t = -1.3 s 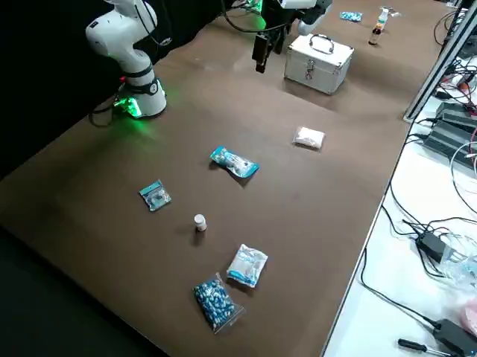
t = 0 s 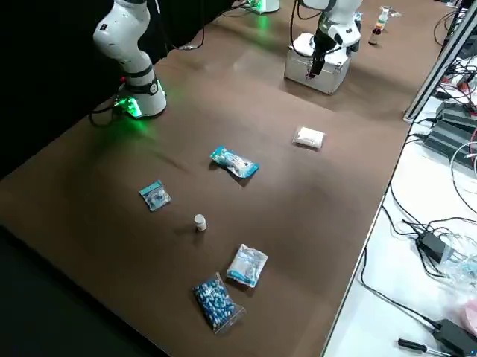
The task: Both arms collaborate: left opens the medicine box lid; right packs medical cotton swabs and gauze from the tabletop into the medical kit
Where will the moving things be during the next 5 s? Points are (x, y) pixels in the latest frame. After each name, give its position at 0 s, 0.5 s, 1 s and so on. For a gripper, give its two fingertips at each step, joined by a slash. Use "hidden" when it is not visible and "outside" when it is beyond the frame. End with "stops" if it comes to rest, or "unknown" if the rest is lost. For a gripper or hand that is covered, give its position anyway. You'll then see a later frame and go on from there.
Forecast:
silver medicine box lid: (321, 51) (321, 51) (321, 51) (321, 51) (321, 51) (321, 51) (322, 49) (324, 44) (326, 39) (328, 35) (330, 31)
robot's left gripper: outside (333, 15)/(339, 10) (323, 35)/(328, 29) (322, 40)/(326, 34) (320, 42)/(323, 37) (320, 41)/(321, 40) (320, 41)/(321, 40) (325, 34)/(326, 33) (331, 26)/(331, 25) (333, 23)/(334, 22) (339, 20)/(340, 18)
robot's right gripper: (311, 76)/(314, 58) (320, 73)/(314, 52) (331, 71)/(315, 57) (332, 70)/(313, 62) (322, 75)/(305, 66) (318, 73)/(301, 65) (316, 71)/(301, 64) (315, 70)/(303, 65) (315, 70)/(306, 67) stops

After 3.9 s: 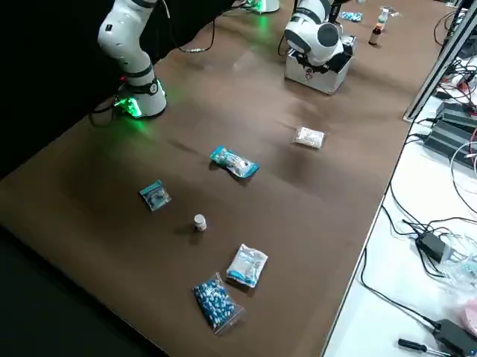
silver medicine box lid: (325, 40) (327, 36) (330, 32) (332, 28) (335, 26) stops
robot's left gripper: (330, 27)/(330, 27) (333, 24)/(333, 23) (339, 21)/(339, 19) (343, 18)/(344, 15) (359, 3)/outside outside outside outside outside outside outside
robot's right gripper: (315, 70)/(306, 67) (315, 70)/(307, 67) (315, 70)/(308, 67) (315, 70)/(308, 67) (315, 69)/(308, 66) (315, 69)/(308, 66) (316, 64)/(309, 61) (322, 66)/(312, 62) (339, 69)/(326, 62) (353, 63)/(333, 48) (337, 72)/(325, 51)

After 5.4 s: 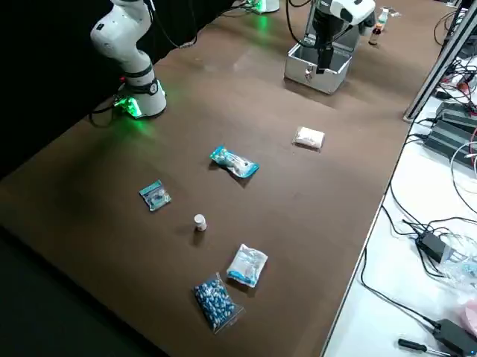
robot's right gripper: (321, 72)/(318, 49) (300, 76)/(312, 56) (283, 67)/(297, 49) (279, 69)/(293, 52) (267, 81)/(282, 65) (258, 92)/(274, 77) (254, 102)/(270, 87) (242, 122)/(259, 108) (231, 139)/(247, 127) (230, 150)/(242, 141) (229, 165)/(240, 156)

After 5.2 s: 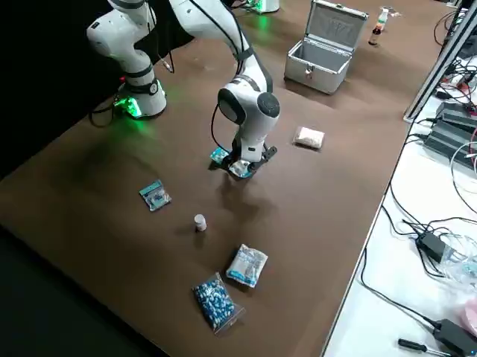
blue cotton swab packet: (234, 162) (233, 162) (249, 145) (273, 119) (297, 94) (316, 77) (334, 62) (334, 55) (328, 53) hidden hidden
robot's right gripper: (229, 167)/(240, 158) (231, 165)/(236, 161) (237, 158)/(238, 158) (271, 123)/(272, 122) (297, 94)/(298, 93) (318, 71)/(319, 70) (338, 59)/(339, 58) (334, 55)/(335, 54) (323, 55)/(326, 52) (324, 60)/(333, 51) (321, 84)/(329, 74)

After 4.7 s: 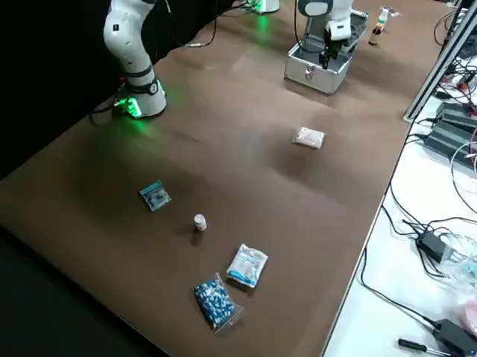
white gauze packet: (309, 138) (309, 138) (309, 138) (310, 135) (312, 129) (314, 122) (321, 90) (326, 60) hidden hidden hidden
robot's right gripper: (326, 71)/(335, 61) (317, 103)/(323, 91) (314, 132)/(321, 117) (306, 142)/(312, 127) (306, 146)/(312, 133) (311, 138)/(315, 133) (322, 86)/(326, 82) (323, 55)/(329, 50) (319, 51)/(331, 40) (329, 51)/(342, 38) (330, 59)/(343, 45)

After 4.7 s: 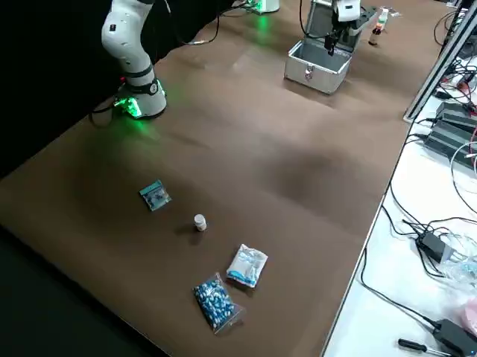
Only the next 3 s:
robot's right gripper: (332, 55)/(346, 42) (325, 63)/(337, 48) (291, 75)/(306, 55) (270, 48)/(289, 29) (269, 44)/(287, 26) (266, 45)/(282, 27) (264, 45)/(281, 30)

